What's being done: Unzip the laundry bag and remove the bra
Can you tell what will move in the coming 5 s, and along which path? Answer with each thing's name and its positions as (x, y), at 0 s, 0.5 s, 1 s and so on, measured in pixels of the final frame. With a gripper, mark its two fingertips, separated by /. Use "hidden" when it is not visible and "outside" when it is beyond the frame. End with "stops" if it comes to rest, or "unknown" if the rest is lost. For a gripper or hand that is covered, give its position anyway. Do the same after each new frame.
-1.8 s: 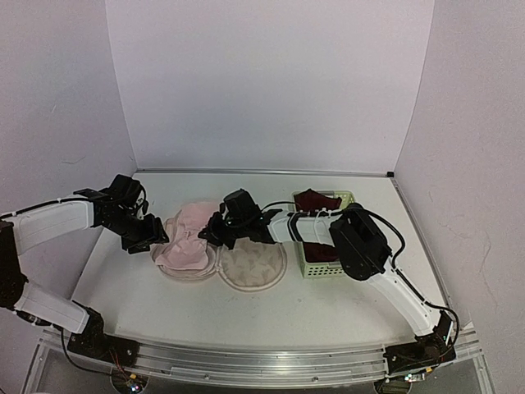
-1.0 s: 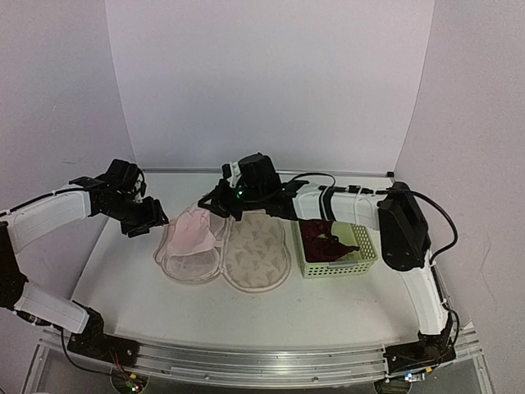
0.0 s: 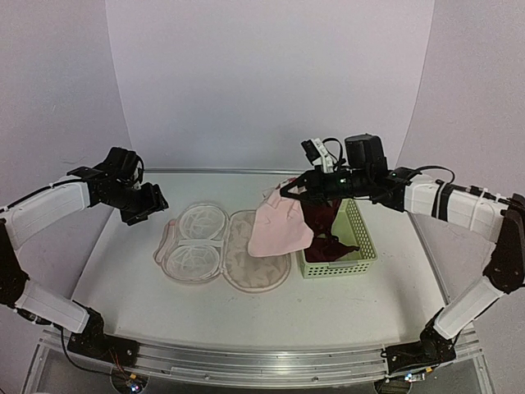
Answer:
pink bra: (280, 224) (319, 222) (333, 221) (330, 224) (331, 230) (336, 229) (338, 230) (338, 230) (338, 230) (343, 229) (352, 227)
green plastic basket: (333, 234) (333, 234) (333, 234) (333, 234) (333, 234) (334, 233) (335, 233) (335, 233) (335, 233) (341, 233) (351, 231)
dark red garment: (322, 227) (322, 227) (322, 227) (322, 227) (322, 227) (323, 227) (323, 227) (323, 227) (323, 227) (330, 227) (340, 226)
robot's right gripper: (282, 192)/(282, 193) (334, 190)/(334, 190) (332, 198)/(332, 198) (327, 201)/(328, 201) (332, 219)/(334, 220) (340, 219)/(353, 221) (347, 194)/(364, 195) (276, 205)/(296, 207) (263, 237)/(283, 237) (277, 242)/(298, 240) (298, 245)/(318, 243)

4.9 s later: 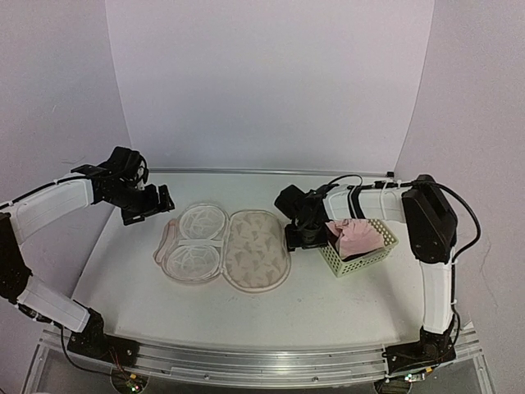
pink bra: (350, 228) (365, 219) (370, 216) stops
floral mesh laundry bag: (224, 247) (224, 247) (224, 247) (224, 247) (231, 246) (238, 246) (238, 246) (238, 246) (237, 246) (237, 247) (248, 242)
green plastic basket: (349, 232) (360, 225) (365, 221) stops
dark red garment: (339, 227) (350, 219) (355, 216) stops
robot's left gripper: (145, 217)/(173, 207) (146, 220)/(174, 211) (157, 239)/(185, 231) (164, 247)/(191, 239) (177, 257)/(204, 250) (180, 271)/(209, 263) (176, 271)/(203, 260) (170, 261)/(198, 249) (164, 262)/(192, 250) (163, 258)/(192, 246) (166, 242)/(195, 229)
robot's right gripper: (295, 246)/(315, 243) (317, 235)/(337, 233) (310, 225)/(331, 226) (293, 230)/(313, 231) (290, 230)/(311, 231) (284, 238)/(303, 238) (285, 229)/(301, 230) (282, 229)/(293, 230) (285, 231)/(291, 231) (290, 232)/(290, 232) (298, 223)/(298, 223)

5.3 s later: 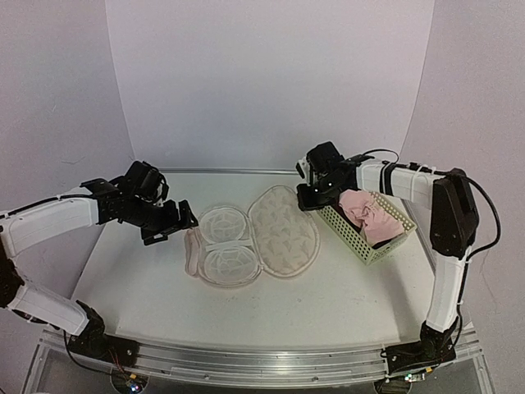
floral mesh laundry bag: (253, 240) (262, 227) (248, 238) (248, 240) (245, 242) stops
robot's left gripper: (168, 237)/(197, 224) (170, 233)/(199, 223) (171, 230)/(201, 221) (171, 230)/(201, 221) (171, 229)/(200, 220) (169, 229)/(199, 220) (168, 230)/(197, 222) (166, 230)/(196, 221) (157, 200)/(189, 196) (144, 183)/(175, 181) (121, 199)/(148, 196)
robot's right gripper: (301, 206)/(301, 206) (290, 177)/(290, 177) (260, 193)/(260, 193) (244, 204)/(244, 204) (229, 220)/(229, 220) (224, 230)/(224, 230) (218, 236)/(225, 239) (220, 221)/(247, 224) (290, 198)/(321, 190) (369, 208)/(401, 203) (392, 223)/(419, 230)

